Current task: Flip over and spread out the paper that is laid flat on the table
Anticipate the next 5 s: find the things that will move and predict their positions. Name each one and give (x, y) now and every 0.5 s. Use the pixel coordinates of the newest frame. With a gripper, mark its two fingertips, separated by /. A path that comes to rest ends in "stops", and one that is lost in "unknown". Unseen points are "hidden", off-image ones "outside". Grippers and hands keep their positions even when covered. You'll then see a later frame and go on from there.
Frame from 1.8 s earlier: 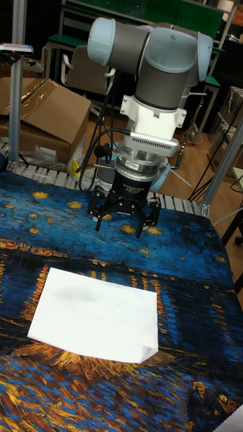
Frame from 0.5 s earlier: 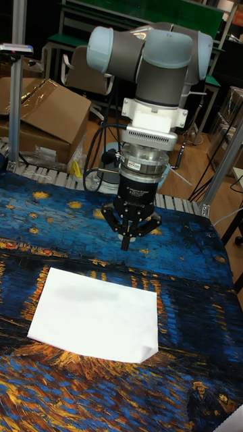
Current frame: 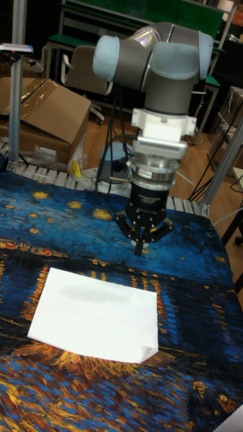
black two-finger gripper: (136, 255)/(139, 256) (145, 271)/(148, 272) (143, 286)/(146, 287) (140, 295)/(143, 296) (137, 298)/(140, 299) (135, 297)/(138, 298) (134, 295)/(137, 296) (131, 291)/(134, 291) (134, 301)/(140, 302) (140, 315)/(149, 316) (141, 326)/(158, 328)

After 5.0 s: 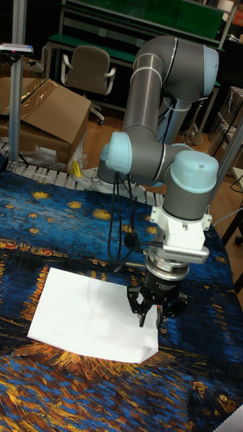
white sheet of paper: (97, 315) (97, 315) (97, 315) (97, 315) (97, 315) (97, 315) (97, 315) (97, 315) (94, 315) (85, 319) (74, 326)
black two-finger gripper: (141, 326)/(158, 328) (139, 330)/(152, 332) (137, 334)/(149, 335) (137, 335)/(153, 338) (139, 340)/(156, 343) (141, 346)/(159, 349) (143, 353)/(160, 356) (143, 356)/(157, 358) (143, 356)/(150, 357) (142, 352)/(145, 353) (139, 346)/(142, 347)

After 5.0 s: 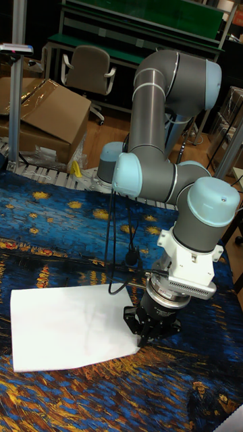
white sheet of paper: (74, 326) (67, 323) (62, 321) (60, 320) (59, 330) (56, 330) (58, 328) (61, 325) (61, 335) (60, 352) (73, 358)
black two-finger gripper: (139, 346)/(142, 347) (136, 329)/(140, 330) (134, 317)/(137, 319) (132, 314)/(135, 315) (132, 330)/(135, 331) (131, 318)/(135, 319) (130, 295)/(134, 295) (129, 271)/(133, 271) (127, 271)/(131, 272) (125, 279)/(129, 280) (131, 281)/(135, 281)

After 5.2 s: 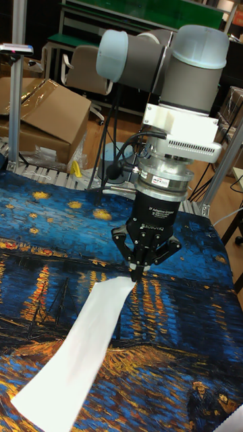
white sheet of paper: (80, 361) (105, 332) (130, 303) (141, 287) (145, 275) (159, 273) (180, 277) (195, 280) (206, 284) (194, 292) (172, 304)
black two-finger gripper: (134, 281)/(138, 282) (150, 251)/(154, 251) (167, 220)/(171, 221) (175, 204)/(179, 205) (180, 193)/(185, 195) (196, 195)/(201, 196) (219, 206)/(224, 206) (233, 212)/(236, 213) (240, 216)/(242, 216) (217, 224)/(219, 224) (175, 235)/(179, 235)

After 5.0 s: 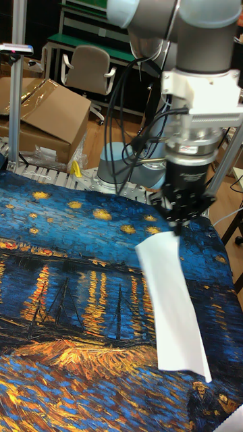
white sheet of paper: (172, 304) (166, 305) (159, 307) (163, 296) (167, 285) (175, 281) (188, 286) (202, 291) (202, 298) (182, 305) (166, 311)
black two-finger gripper: (175, 235)/(179, 235) (163, 237)/(167, 237) (150, 238)/(155, 238) (174, 229)/(178, 229) (197, 219)/(201, 220) (214, 215)/(218, 216) (222, 220)/(226, 221) (230, 224)/(234, 225) (218, 230)/(222, 230) (177, 238)/(180, 238) (145, 244)/(149, 244)

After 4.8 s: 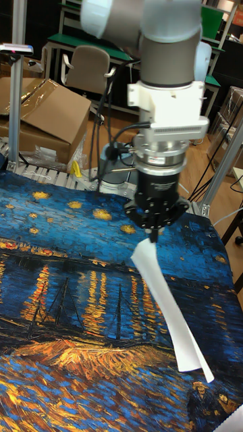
white sheet of paper: (170, 310) (160, 312) (151, 313) (147, 316) (143, 318) (137, 321) (129, 324) (122, 327) stops
black two-finger gripper: (152, 242)/(156, 242) (135, 247)/(138, 247) (121, 251)/(125, 251) (116, 257)/(120, 256) (111, 262)/(115, 261) (108, 268)/(113, 267) (107, 275)/(116, 272) (107, 281)/(119, 277) (99, 279)/(105, 277) (86, 271)/(91, 271) (77, 264)/(82, 265)

